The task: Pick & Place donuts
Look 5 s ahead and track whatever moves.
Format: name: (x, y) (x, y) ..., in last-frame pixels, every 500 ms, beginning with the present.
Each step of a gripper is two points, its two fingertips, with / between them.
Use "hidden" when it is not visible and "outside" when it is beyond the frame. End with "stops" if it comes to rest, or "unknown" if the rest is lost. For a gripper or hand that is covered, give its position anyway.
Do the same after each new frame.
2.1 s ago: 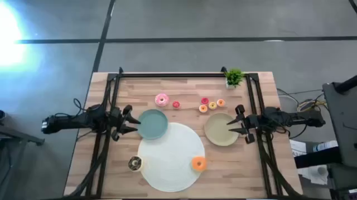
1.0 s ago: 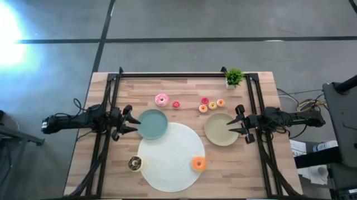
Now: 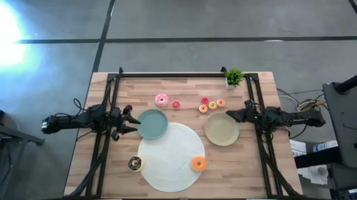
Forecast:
small orange and cream donut: (221, 103) (221, 103) (221, 103) hidden hidden hidden hidden (214, 112) (212, 101) (209, 92) (199, 85)
robot's left gripper: (141, 125)/(139, 130) (141, 125)/(139, 130) (141, 125)/(139, 130) (141, 125)/(139, 130) (141, 125)/(139, 130) (141, 125)/(139, 130) (141, 125)/(139, 130) (141, 123)/(138, 126) (139, 104)/(137, 103) (143, 107)/(141, 104) (152, 107)/(152, 105)
robot's right gripper: (227, 111)/(226, 112) (223, 107)/(226, 107) (223, 104)/(229, 105) (220, 103)/(226, 103) (222, 103)/(227, 103) (222, 100)/(224, 100) (216, 106)/(216, 106) (214, 113)/(214, 113) (212, 101)/(212, 101) (211, 91)/(211, 91) (200, 86)/(200, 86)

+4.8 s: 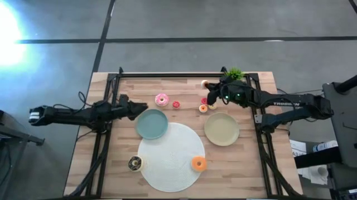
small orange and cream donut: (205, 84) (187, 85) (170, 88) (165, 91) (175, 94) (174, 113) (173, 118) (172, 118) (171, 118) (170, 117) (166, 120)
robot's left gripper: (150, 107)/(149, 105) (154, 106)/(153, 104) (153, 98)/(151, 95) (158, 90)/(155, 88) (159, 92)/(158, 94) (153, 109)/(155, 114) (161, 113)/(161, 119) (168, 114)/(168, 119) (170, 115)/(169, 120) (170, 117)/(170, 117) (164, 120)/(164, 120)
robot's right gripper: (205, 84)/(205, 84) (190, 84)/(190, 84) (173, 87)/(173, 87) (168, 88)/(168, 88) (178, 94)/(178, 94) (175, 115)/(175, 115) (174, 120)/(174, 120) (172, 117)/(172, 117) (172, 117)/(172, 117) (171, 116)/(171, 116) (168, 109)/(172, 109)

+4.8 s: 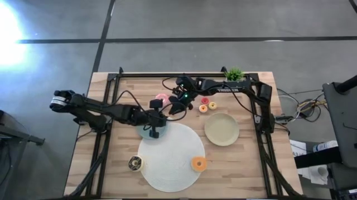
small orange and cream donut: (170, 117) (161, 124) (152, 130) (150, 129) stops
robot's left gripper: (168, 118)/(168, 118) (153, 131)/(153, 132) (150, 130)/(150, 130) (150, 127)/(151, 129) (145, 126)/(147, 129) (145, 123)/(147, 126) (149, 114)/(150, 117) (147, 111)/(149, 113) stops
robot's right gripper: (169, 114)/(172, 114) (174, 97)/(178, 96) (177, 97)/(182, 95) (177, 97)/(182, 96) (179, 98)/(184, 96) (204, 103)/(209, 98) (216, 105)/(221, 101) (214, 106)/(220, 103) (211, 103)/(215, 101) (207, 103)/(211, 102) (210, 105)/(210, 105)

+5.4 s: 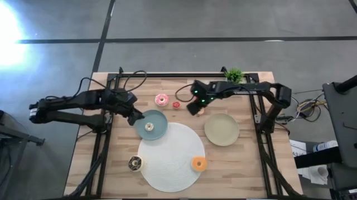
robot's left gripper: (142, 114)/(144, 117) (132, 113)/(134, 116) stops
robot's right gripper: (194, 107)/(194, 107) (168, 114)/(168, 114) (161, 125)/(161, 125) (162, 124)/(165, 119) (163, 107)/(166, 100) (175, 101)/(178, 94) (184, 105)/(187, 98) (201, 114)/(204, 108) (199, 114)/(201, 107) (199, 113)/(201, 107) (202, 115)/(201, 109)

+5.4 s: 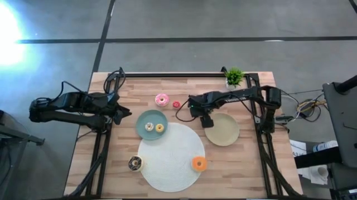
small orange donut: hidden hidden (184, 119) (169, 106) (158, 98) (152, 84) (153, 73) (154, 69) stops
robot's left gripper: (131, 111)/(134, 114) (131, 111)/(134, 114) (131, 111)/(134, 114) (133, 109)/(135, 112) (136, 98)/(139, 101) (128, 73)/(133, 76) (141, 75)/(145, 79) (140, 70)/(145, 73) (156, 78)/(159, 83) (147, 70)/(152, 74) (148, 67)/(153, 71)
robot's right gripper: (201, 118)/(200, 112) (201, 118)/(201, 113) (189, 124)/(189, 124) (165, 98)/(165, 98) (160, 98)/(160, 98) (152, 81)/(152, 81) (153, 70)/(153, 70) (155, 63)/(155, 63) (155, 60)/(155, 60) (154, 63)/(154, 63) (154, 63)/(154, 63)

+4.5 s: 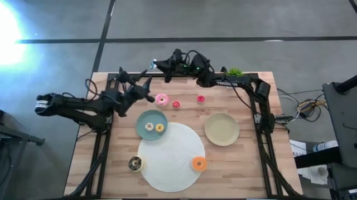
small orange donut: (153, 64) (153, 66) (152, 66) (152, 66) (152, 66) (153, 68) (151, 74) (147, 92) (145, 116) hidden hidden
robot's left gripper: (147, 70)/(151, 74) (148, 67)/(153, 71) (150, 65)/(154, 69) (149, 64)/(152, 67) (149, 63)/(152, 66) (152, 67)/(154, 68) (149, 70)/(149, 70) (145, 96)/(145, 96) (144, 117)/(144, 117) (146, 116)/(146, 116) (149, 120)/(149, 120)
robot's right gripper: (154, 63)/(154, 63) (154, 63)/(154, 63) (154, 64)/(154, 64) (153, 65)/(153, 65) (153, 65)/(153, 65) (154, 64)/(153, 66) (156, 64)/(155, 67) (168, 77)/(171, 77) (179, 79)/(183, 78) stops

